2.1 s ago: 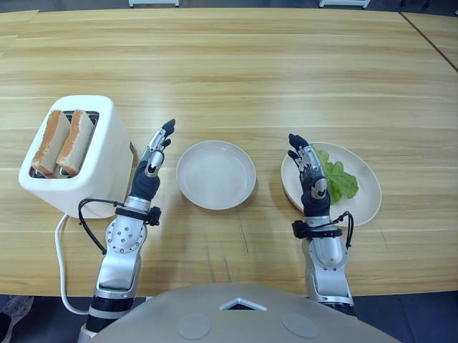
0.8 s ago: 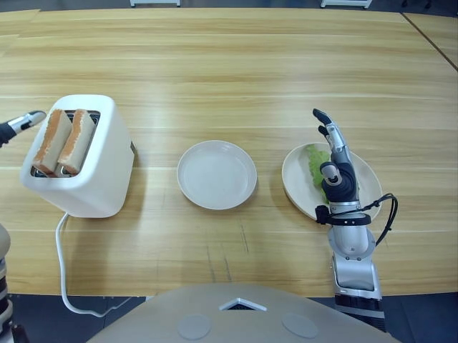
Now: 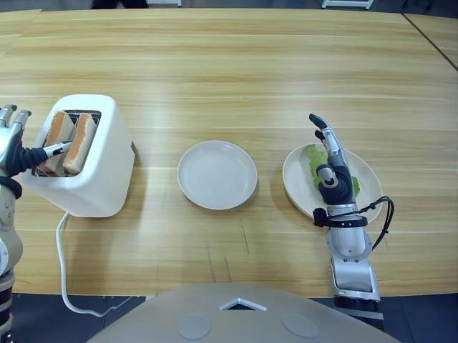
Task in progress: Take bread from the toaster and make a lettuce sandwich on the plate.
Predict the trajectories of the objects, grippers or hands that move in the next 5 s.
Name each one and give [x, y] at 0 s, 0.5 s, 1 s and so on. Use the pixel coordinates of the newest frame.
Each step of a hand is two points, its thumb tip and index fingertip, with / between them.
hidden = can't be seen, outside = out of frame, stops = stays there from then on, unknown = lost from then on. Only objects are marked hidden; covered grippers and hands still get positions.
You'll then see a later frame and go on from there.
slice of white bread: [57, 146] [55, 146] [55, 131] [29, 79] [107, 63] [186, 114] [222, 172] [225, 190] [228, 193] stops
slice of white bread: [81, 145] [81, 145] [81, 144] [81, 144] hidden hidden [77, 145] [77, 145] [77, 145] [75, 145] [68, 128]
green lettuce leaf: [331, 177] [331, 177] [331, 177] [331, 177] [336, 171] [332, 166] [322, 163] [304, 161] [254, 174] [226, 186] [226, 187]
small grey plate: [216, 175] [216, 175] [216, 175] [216, 175] [216, 175] [216, 175] [218, 181] [223, 191] [228, 193] stops
left robot hand: [72, 145]/[28, 114] [62, 144]/[41, 128] [61, 121]/[45, 104] [23, 69]/[4, 49] [97, 52]/[79, 28] [180, 103]/[169, 85] [219, 158]/[213, 147] [218, 163]/[213, 140] [171, 124]/[146, 65] [102, 126]/[62, 80] [74, 120]/[45, 98]
right robot hand: [321, 169]/[311, 116] [320, 171]/[310, 117] [318, 171]/[309, 120] [307, 178]/[326, 130] [334, 186]/[342, 162] [344, 179]/[345, 168] [341, 171]/[342, 159] [325, 169]/[325, 156] [276, 178]/[274, 166] [241, 199]/[240, 168] [242, 204]/[242, 157]

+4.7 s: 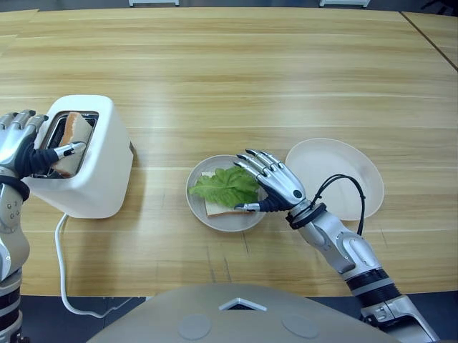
slice of white bread: [228, 193] [229, 193] [229, 193] [228, 192] [227, 192] [221, 184] [219, 178] [217, 174] [212, 150] [208, 122] [208, 122]
slice of white bread: [73, 146] [64, 116] [94, 120] [149, 148] [203, 175] [221, 178] [219, 171] [217, 167] [211, 144] [208, 116] [208, 116]
green lettuce leaf: [225, 187] [226, 187] [225, 186] [223, 186] [221, 185] [218, 177] [218, 171] [216, 169] [211, 146] [208, 119] [208, 119]
small grey plate: [228, 193] [229, 193] [229, 193] [227, 192] [226, 192] [222, 183] [221, 177] [219, 173] [213, 150] [209, 123] [209, 123]
left robot hand: [84, 145]/[47, 118] [67, 103]/[43, 85] [94, 102]/[79, 89] [150, 129]/[140, 118] [206, 156]/[202, 147] [238, 141]/[236, 94] [226, 184]/[229, 140] [204, 230]/[206, 218] [195, 188]/[192, 179] [193, 167]/[194, 146] [189, 188]/[196, 137]
right robot hand: [235, 207]/[235, 163] [246, 202]/[246, 152] [248, 210]/[245, 159] [246, 227]/[234, 177] [243, 245]/[223, 194] [232, 234]/[215, 188] [235, 239]/[225, 210] [239, 242]/[233, 228] [226, 197]/[223, 185] [234, 172]/[234, 149] [267, 191]/[259, 142]

